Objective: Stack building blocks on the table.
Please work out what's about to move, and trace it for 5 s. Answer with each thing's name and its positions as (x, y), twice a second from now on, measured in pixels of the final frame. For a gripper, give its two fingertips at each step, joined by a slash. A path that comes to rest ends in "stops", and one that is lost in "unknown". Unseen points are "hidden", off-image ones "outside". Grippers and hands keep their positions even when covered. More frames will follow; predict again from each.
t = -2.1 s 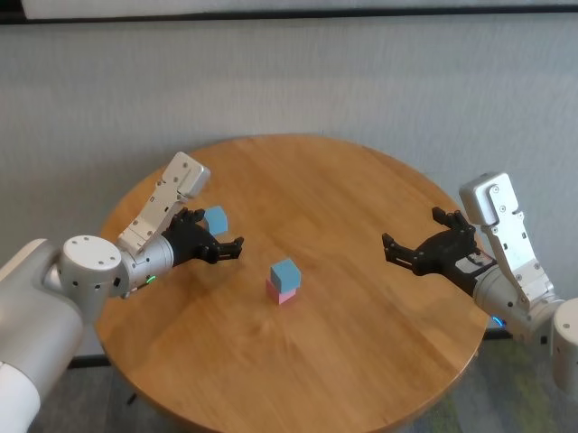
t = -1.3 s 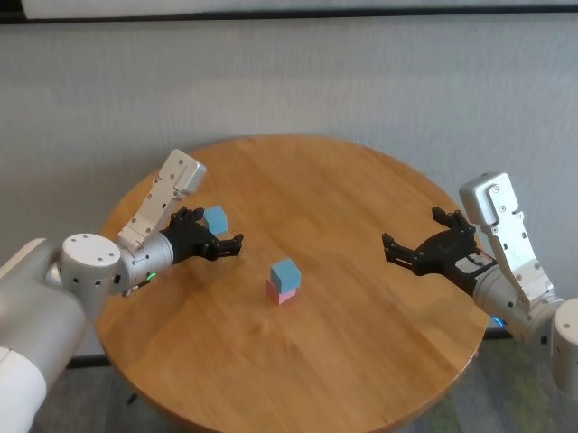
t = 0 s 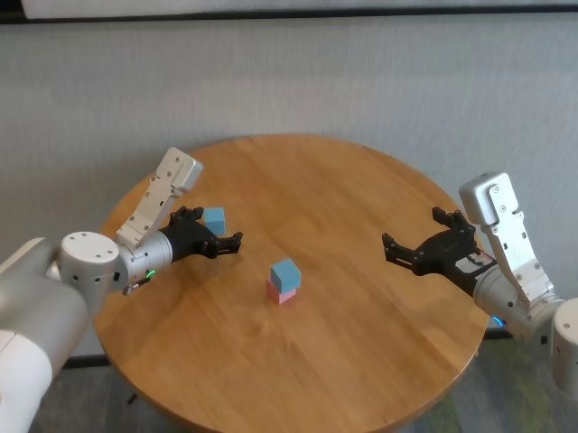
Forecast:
light blue cube: (214, 221) (214, 221) (215, 221) (216, 221) (217, 221) (219, 221) (223, 219) (223, 215) (220, 210) (214, 201) (200, 178)
robot's left gripper: (198, 212)/(235, 235) (194, 210)/(231, 233) (192, 212)/(230, 234) (194, 212)/(231, 235) (197, 211)/(233, 233) (202, 213)/(231, 231) (207, 216)/(225, 227) (207, 216)/(221, 225) (204, 214)/(218, 223) (195, 202)/(210, 210) (181, 180)/(197, 190)

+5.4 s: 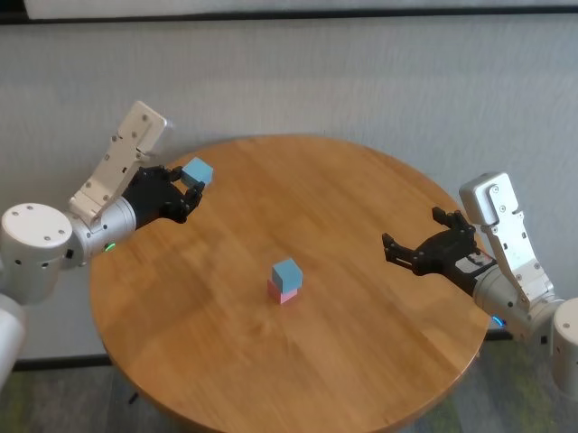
light blue cube: (197, 173) (225, 184) (253, 195) (281, 229) (290, 257) (295, 259) (292, 256) (290, 256) stops
robot's left gripper: (181, 172)/(197, 183) (200, 173)/(216, 188) (231, 186)/(244, 202) (262, 217)/(274, 235) (275, 247)/(286, 265) (279, 250)/(290, 267) (279, 246)/(289, 263) (273, 248)/(283, 263) stops

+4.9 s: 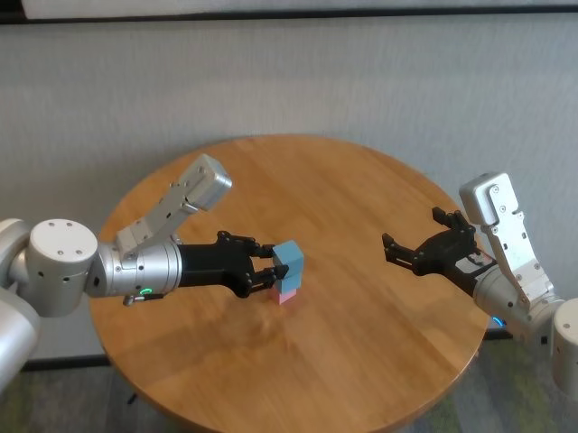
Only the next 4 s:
robot's left gripper: (274, 250)/(284, 266) (275, 252)/(285, 267) (275, 253)/(285, 268) (273, 255)/(283, 270) (272, 253)/(282, 269) (270, 245)/(285, 268) (250, 210)/(275, 245) (194, 177)/(226, 219) (180, 175)/(212, 217)

